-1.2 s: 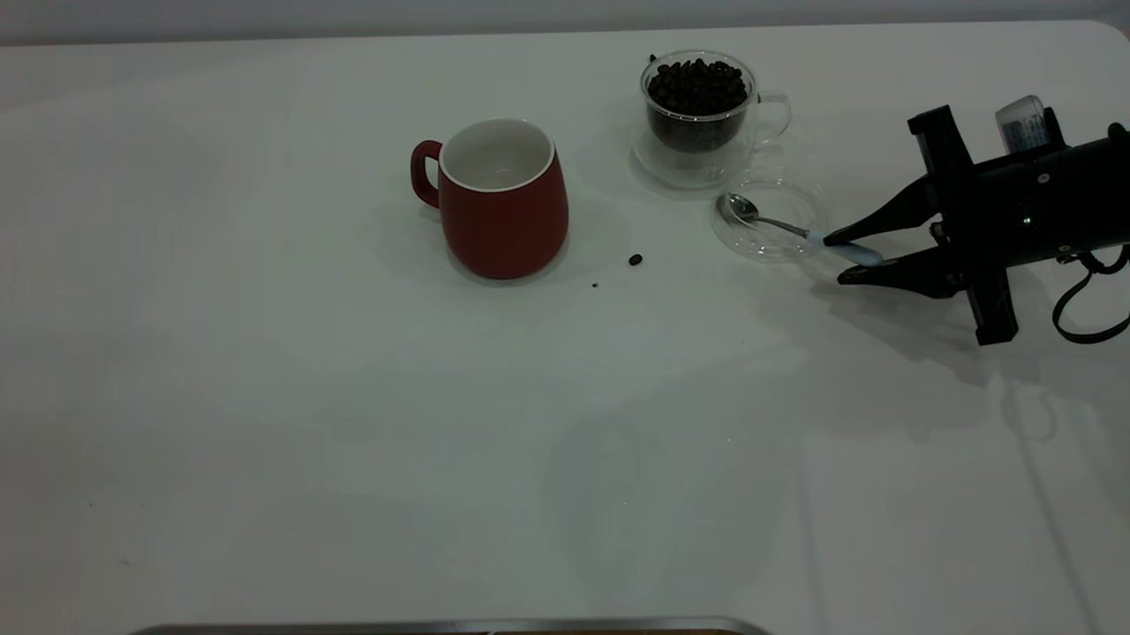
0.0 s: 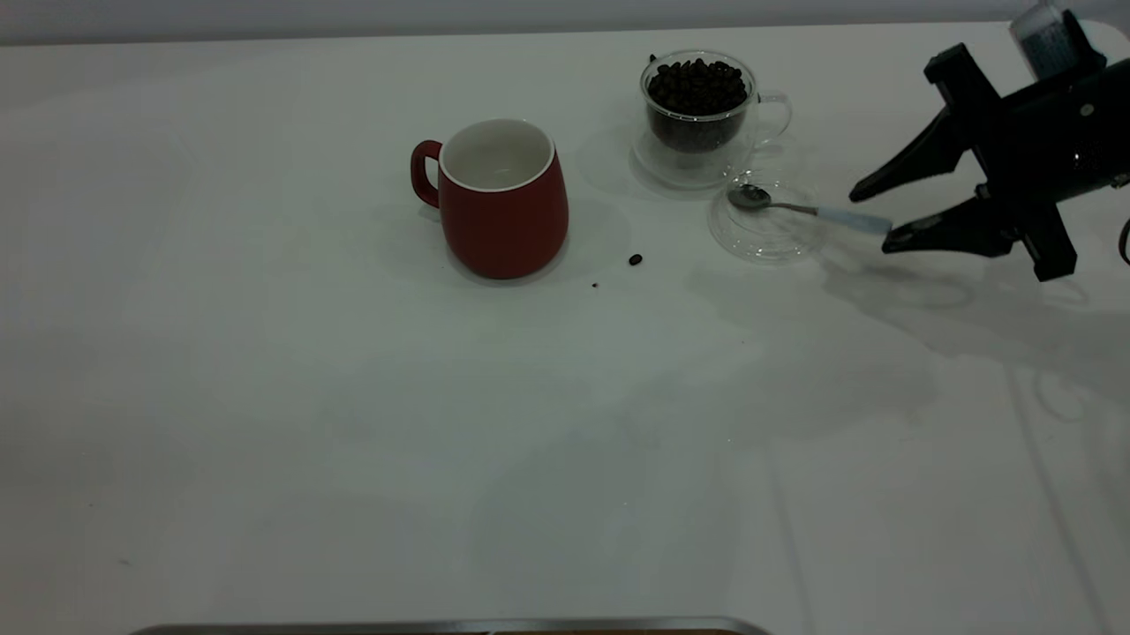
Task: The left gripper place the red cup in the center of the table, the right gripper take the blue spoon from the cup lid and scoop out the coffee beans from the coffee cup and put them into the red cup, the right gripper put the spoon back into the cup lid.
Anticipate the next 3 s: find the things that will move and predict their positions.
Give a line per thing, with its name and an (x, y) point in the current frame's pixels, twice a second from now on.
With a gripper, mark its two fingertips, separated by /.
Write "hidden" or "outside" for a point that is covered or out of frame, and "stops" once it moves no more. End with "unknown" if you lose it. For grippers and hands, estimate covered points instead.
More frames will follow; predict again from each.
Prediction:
metal spoon with light blue handle: (809, 210) (793, 218) stops
robot's right gripper: (941, 175)/(970, 224) (915, 194)/(945, 243) (919, 220)/(952, 265) outside outside outside outside

